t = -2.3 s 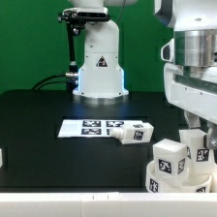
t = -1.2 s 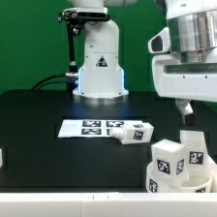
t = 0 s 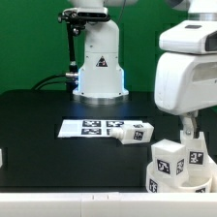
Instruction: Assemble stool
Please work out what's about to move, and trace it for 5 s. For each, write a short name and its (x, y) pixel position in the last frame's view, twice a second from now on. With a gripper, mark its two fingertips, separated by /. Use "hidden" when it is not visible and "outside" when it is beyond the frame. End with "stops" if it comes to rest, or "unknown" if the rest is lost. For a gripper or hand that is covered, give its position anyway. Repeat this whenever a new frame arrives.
round white stool seat: (179, 182) (179, 182) (179, 182) (176, 182) (174, 180) (173, 178) (177, 179) (180, 178) (181, 179) (180, 180) (179, 181)
white tagged stool leg: (170, 165) (170, 165) (170, 165) (165, 164) (157, 162) (151, 160) (151, 158) (154, 157) (157, 160) (159, 162) (160, 163)
white tagged stool leg: (195, 155) (195, 155) (195, 155) (194, 155) (194, 155) (193, 154) (195, 155) (200, 156) (203, 158) (204, 160) (204, 162)
gripper: (196, 136)/outside (196, 139)/(209, 128) (199, 157)/(199, 142) (195, 152)/(201, 146) (183, 149)/(201, 146) (184, 148)/(207, 149) (187, 147)/(207, 151) (199, 145)/(209, 153) (206, 148)/(206, 156) (213, 149)/(207, 157) (214, 151)/(208, 159)

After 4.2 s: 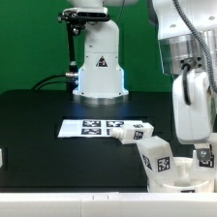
white tagged stool leg: (205, 159) (204, 161) (203, 163) stops
gripper: (208, 148)/(205, 156) (215, 151)/(208, 159) (215, 148)/(206, 162) (214, 116)/outside (212, 118)/(215, 129) (185, 116)/(206, 122) (173, 117)/(193, 123) (158, 113)/(174, 120) (136, 110)/(149, 117) (130, 116)/(141, 123) (133, 122)/(140, 131)

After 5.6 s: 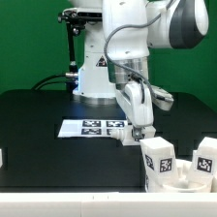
white tagged stool leg: (134, 135) (133, 135) (128, 135) (115, 134) (112, 137) stops
gripper: (133, 131)/(137, 137) (132, 132)/(132, 137) (132, 133)/(124, 136) (122, 133)/(107, 131) (120, 132)/(96, 125) (130, 117)/(108, 110) (127, 116)/(117, 111) (131, 108)/(144, 102) (129, 108)/(152, 104) (143, 106)/(172, 100) (139, 103)/(176, 99)

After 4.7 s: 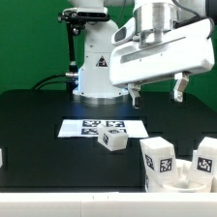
gripper: (142, 106)/(173, 102) (140, 89)/(180, 85) (146, 80)/(186, 77) (114, 90)/(154, 84) (105, 101)/(144, 97) (111, 124)/(148, 122) (113, 128)/(148, 126) (105, 127)/(137, 126) (105, 130)/(136, 128) stops

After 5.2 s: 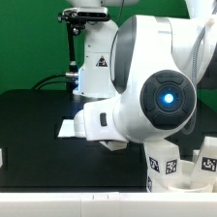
white tagged stool leg: (112, 137) (116, 137) (123, 132) (131, 116) (142, 112) (163, 106) (175, 107) (173, 113) (173, 119) (173, 130) (177, 134)
gripper: (105, 131)/(135, 129) (106, 137)/(135, 132) (112, 136)/(127, 133) (118, 113)/(135, 111) (145, 106)/(163, 104) (150, 110)/(169, 108) (161, 104)/(182, 103) (160, 111)/(182, 110) (159, 124)/(180, 123) (163, 126)/(183, 125) (166, 130)/(186, 128)

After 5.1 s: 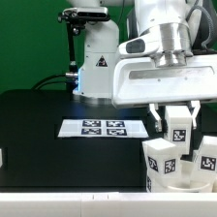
white tagged stool leg: (163, 164) (157, 160) (158, 160) (158, 160) (158, 160) (158, 160) (158, 160) (158, 160) (154, 157) (155, 152) (155, 150)
white tagged stool leg: (206, 162) (203, 162) (204, 163) (204, 164) (204, 164) (204, 164) (204, 164) (204, 164) (199, 165) (193, 166) (187, 165)
white tagged stool leg: (178, 134) (178, 138) (180, 142) (179, 144) (180, 144) (180, 144) (180, 144) (180, 144) (183, 145) (195, 149) (200, 149)
gripper: (166, 131)/(186, 129) (166, 136)/(186, 134) (169, 140)/(188, 138) (165, 141)/(191, 140) (160, 133)/(199, 129) (165, 135)/(206, 131) (160, 137)/(201, 136) (165, 138)/(196, 138) (172, 138)/(192, 139) (190, 138)/(199, 143) (192, 137)/(201, 143)

